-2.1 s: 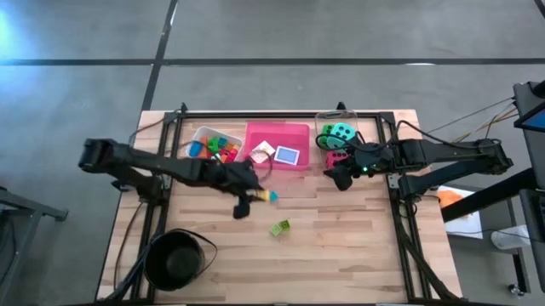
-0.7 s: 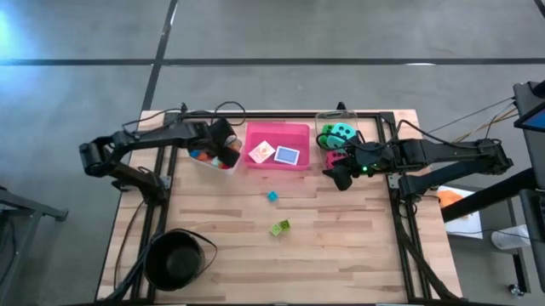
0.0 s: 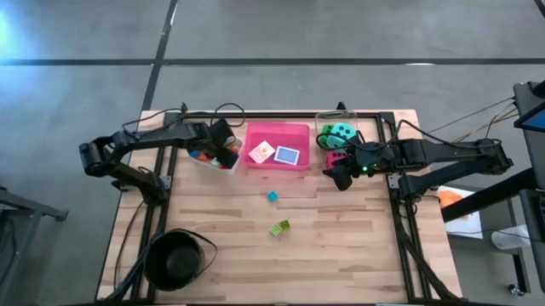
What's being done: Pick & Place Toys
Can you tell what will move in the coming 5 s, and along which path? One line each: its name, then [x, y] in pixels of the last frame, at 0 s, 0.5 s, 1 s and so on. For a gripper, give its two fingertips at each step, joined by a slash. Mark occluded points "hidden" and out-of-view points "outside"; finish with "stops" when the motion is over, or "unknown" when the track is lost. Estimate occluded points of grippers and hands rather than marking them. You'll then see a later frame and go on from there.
robot's left gripper: [220, 153]/[225, 156] [217, 156]/[223, 159] [218, 156]/[225, 161] [215, 155]/[227, 163] [213, 153]/[226, 162] [233, 159]/[241, 171] [257, 174]/[264, 188] [260, 178]/[267, 193] [268, 188]/[273, 204] [268, 188]/[274, 204] [271, 191]/[277, 207]

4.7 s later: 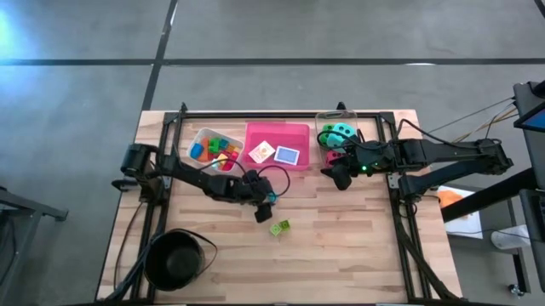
turquoise block: [272, 196] [273, 198] [274, 200] [273, 197] [257, 171] [237, 144] hidden hidden hidden hidden hidden
robot's left gripper: [269, 189]/[275, 205] [272, 192]/[278, 208] [272, 196]/[274, 202] [276, 196]/[278, 202] [261, 169]/[264, 175] [222, 143]/[228, 145] [210, 155]/[216, 156] [207, 156]/[214, 158] [208, 157]/[214, 159] [207, 158]/[214, 159] [204, 158]/[218, 161]

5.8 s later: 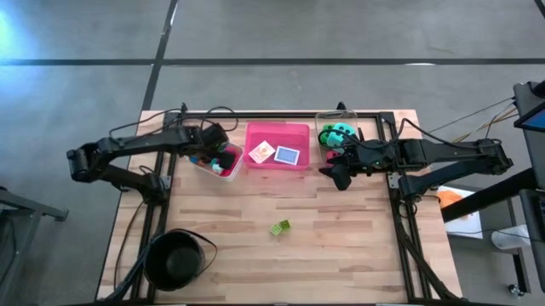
robot's left gripper: [211, 157]/[228, 162] [230, 162]/[242, 174] [254, 194]/[260, 212] [267, 219]/[262, 239] [274, 226]/[264, 245] [278, 223]/[269, 242] [277, 223]/[268, 241] [277, 224]/[267, 242] [277, 226]/[269, 241] [278, 229]/[272, 239] [276, 231]/[273, 238]

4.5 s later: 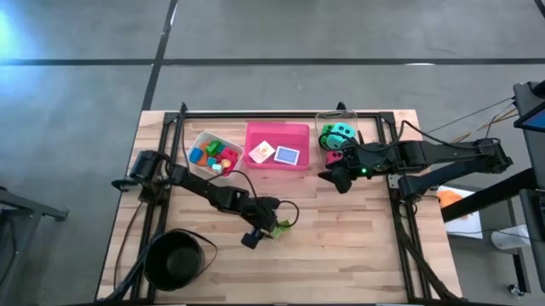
light green block: [276, 232] [276, 232] [267, 223] [261, 218] hidden hidden hidden hidden hidden hidden hidden
robot's left gripper: [278, 229]/[272, 239] [276, 231]/[273, 238] [271, 228]/[268, 235] [260, 200]/[258, 208] [224, 151]/[230, 154] [211, 154]/[218, 156] [212, 155]/[218, 157] [212, 157]/[219, 159] [210, 156]/[222, 160] [208, 158]/[224, 163] [213, 156]/[228, 164]

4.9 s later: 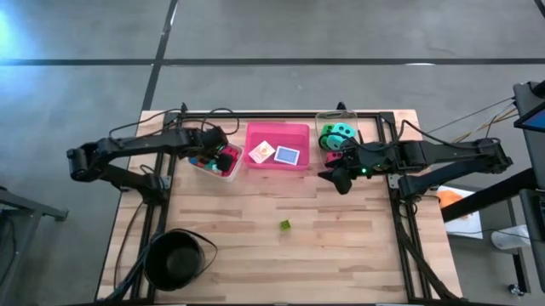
olive green block: [284, 225] [284, 225] [284, 225] [284, 225] [284, 225] [284, 225] [284, 225] [284, 221] [284, 215] [274, 178] [239, 155]
robot's left gripper: [209, 155]/[224, 162] [237, 173]/[244, 188] [261, 188]/[266, 206] [281, 211]/[283, 231] [286, 215]/[289, 234] [285, 216]/[288, 235] [285, 218]/[288, 236] [285, 221]/[287, 228] [285, 214]/[288, 221] [277, 175]/[280, 182] [240, 153]/[245, 158]
robot's right gripper: [318, 175]/[325, 166] [305, 188]/[312, 180] [305, 180]/[312, 172] [314, 173]/[319, 164] [315, 175]/[320, 166] [316, 177]/[320, 168] [315, 177]/[320, 168] [315, 177]/[320, 168] [315, 177]/[319, 168] [314, 174]/[317, 165] [313, 165]/[317, 157]

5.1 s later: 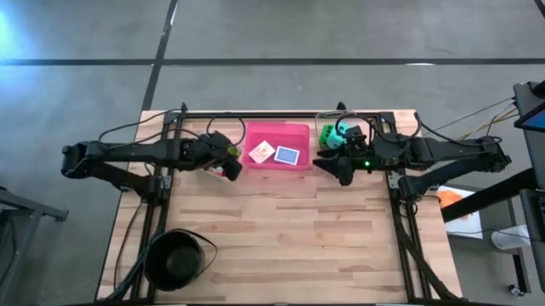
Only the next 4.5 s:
robot's left gripper: [233, 152]/[238, 157] [217, 157]/[223, 160] [219, 160]/[225, 162] [222, 162]/[228, 165] [222, 163]/[228, 165] [218, 163]/[232, 169] [218, 158]/[230, 168] [217, 160]/[231, 167] stops

